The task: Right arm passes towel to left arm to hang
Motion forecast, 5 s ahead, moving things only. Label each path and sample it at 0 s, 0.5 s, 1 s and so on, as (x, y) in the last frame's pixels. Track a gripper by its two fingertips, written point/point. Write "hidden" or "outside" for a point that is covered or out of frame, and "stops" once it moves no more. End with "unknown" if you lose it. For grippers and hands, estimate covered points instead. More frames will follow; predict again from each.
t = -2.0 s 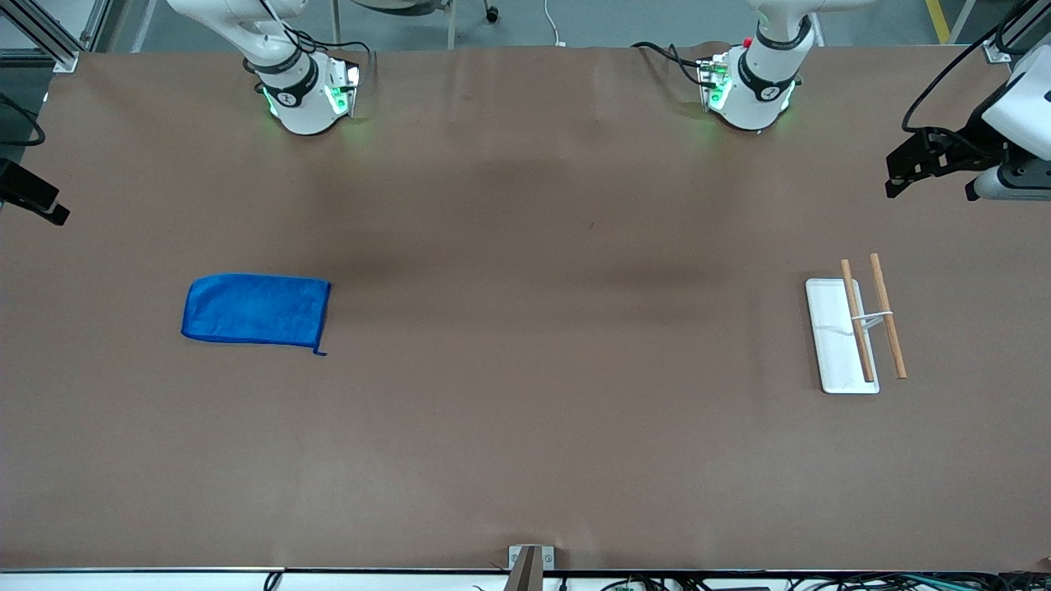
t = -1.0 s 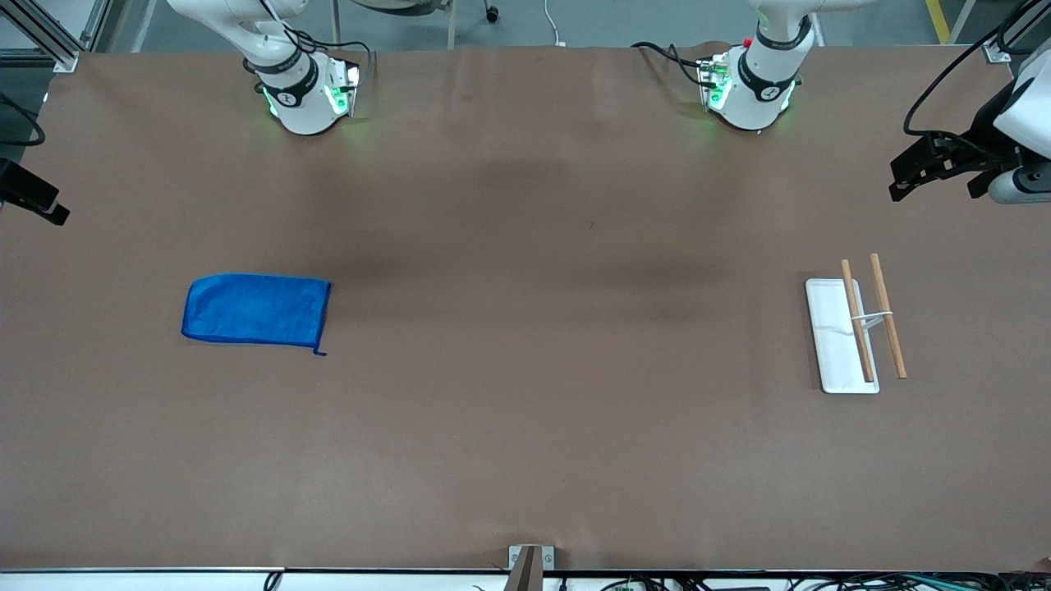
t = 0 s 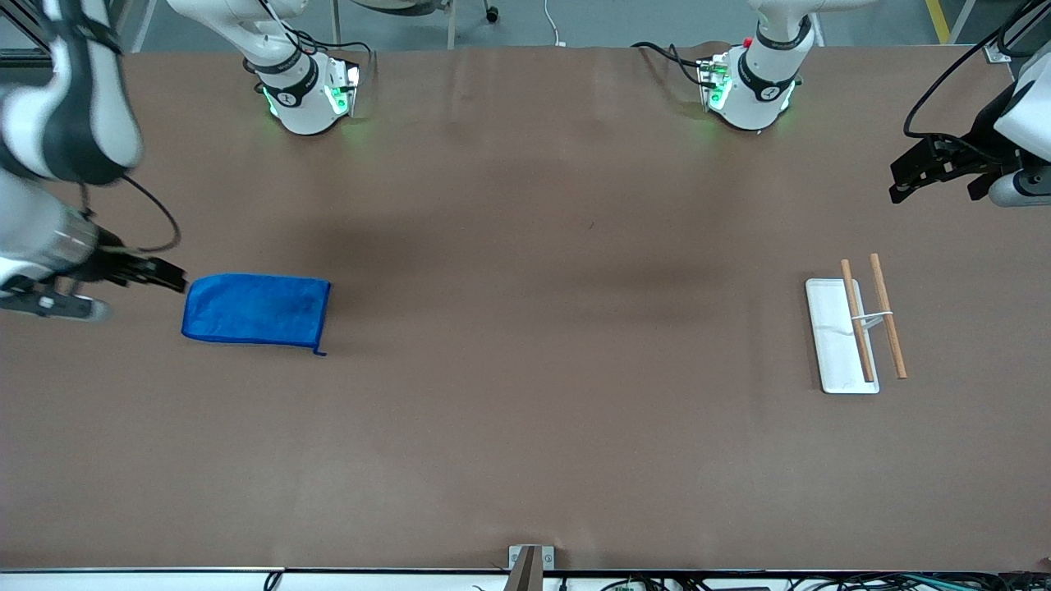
blue towel: (256, 310) (256, 310) (256, 310) (253, 311) (250, 312) (265, 317) (359, 317) (473, 281) (524, 249) (547, 246) (560, 250)
robot's left gripper: (895, 197)/(967, 195) (893, 198)/(965, 196) (893, 198)/(965, 196) (894, 198)/(965, 196) (893, 198)/(965, 196) (894, 198)/(965, 196) (893, 198)/(965, 196) (857, 212)/(920, 214) (733, 286)/(765, 303) (670, 298)/(674, 316) (650, 264)/(635, 278)
robot's right gripper: (126, 279)/(178, 285) (200, 313)/(244, 314) (220, 313)/(259, 313) (236, 312)/(258, 312) (236, 304)/(237, 304) (234, 305)/(235, 305) (337, 306)/(338, 306) (460, 260)/(461, 260) (519, 234)/(519, 234) (547, 229)/(548, 229) (557, 234)/(558, 233)

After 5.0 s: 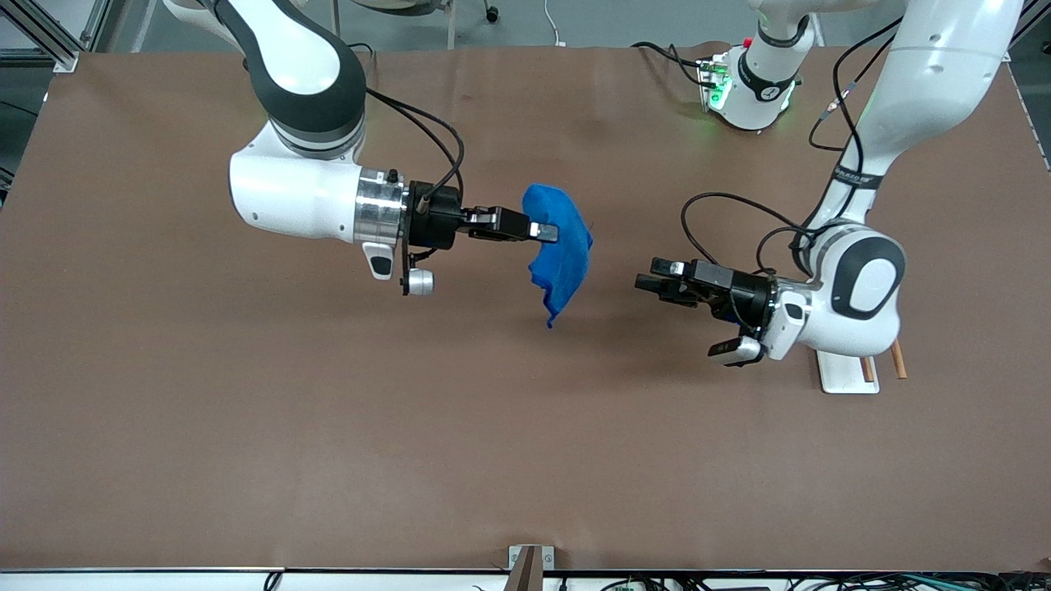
blue towel: (560, 250) (577, 243) (588, 240) (595, 240) (647, 257) (722, 283) (786, 296) (826, 295) (872, 317) (890, 313) (889, 313)
robot's left gripper: (650, 264)/(635, 278) (628, 260)/(607, 272) (616, 255)/(596, 266) (622, 250)/(609, 256) (642, 254)/(640, 255) (706, 251)/(705, 251) (798, 268)/(798, 268) (867, 290)/(868, 289) (905, 302)/(906, 302) (950, 294)/(951, 294) (961, 305)/(962, 305)
robot's right gripper: (557, 234)/(558, 233) (578, 224)/(578, 224) (587, 224)/(587, 224) (591, 222)/(591, 222) (591, 222)/(591, 222) (574, 236)/(583, 235) (461, 300)/(487, 299) (319, 328)/(354, 330) (172, 302)/(220, 309) (63, 239)/(122, 249) (8, 205)/(76, 217)

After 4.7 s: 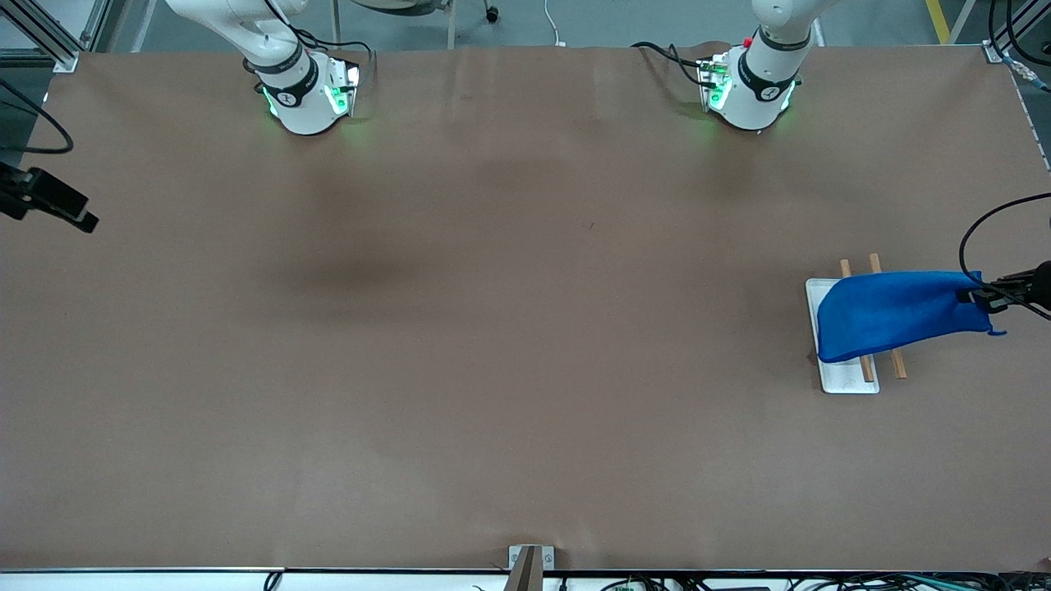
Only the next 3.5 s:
blue towel: (897, 312) (884, 314) (871, 315) (859, 317) stops
robot's left gripper: (959, 297)/(960, 296) (960, 309)/(962, 309) (965, 308)/(985, 301) (1000, 320)/(1048, 312) (1000, 307)/outside (990, 229)/outside (950, 216)/(1023, 207) (908, 180)/(982, 175)
robot's right gripper: (30, 215)/(93, 227) (5, 202)/(74, 212) outside/(67, 211) outside/(52, 213) stops

